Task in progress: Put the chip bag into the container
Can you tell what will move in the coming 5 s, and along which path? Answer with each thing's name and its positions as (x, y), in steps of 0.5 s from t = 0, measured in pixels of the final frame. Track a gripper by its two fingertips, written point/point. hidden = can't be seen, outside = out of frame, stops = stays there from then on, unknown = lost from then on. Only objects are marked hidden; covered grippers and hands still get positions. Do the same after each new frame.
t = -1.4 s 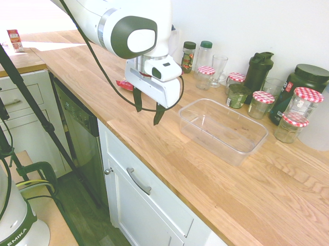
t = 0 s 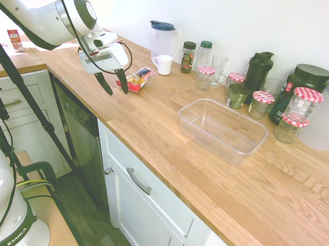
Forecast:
red and yellow chip bag: (136, 80) (136, 80) (136, 80) (136, 80) (137, 79) (137, 79) (137, 77) (135, 71) (170, 70) (206, 68) (226, 93)
robot gripper: (112, 95)/(126, 94) (108, 92)/(123, 87) (109, 88)/(123, 80) (112, 87)/(125, 79) (116, 86)/(126, 81) (120, 86)/(126, 83) (123, 81)/(126, 80) (123, 66)/(125, 65) (157, 62)/(159, 62) (192, 59)/(195, 59) (213, 85)/(215, 85)

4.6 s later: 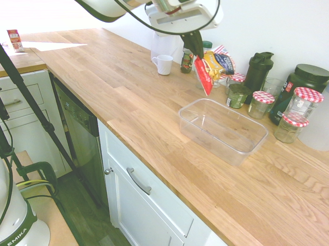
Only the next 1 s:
red and yellow chip bag: (214, 68) (229, 99) (234, 116)
robot gripper: (199, 58)/(202, 58) (216, 91)/(218, 92) (219, 111)/(221, 111)

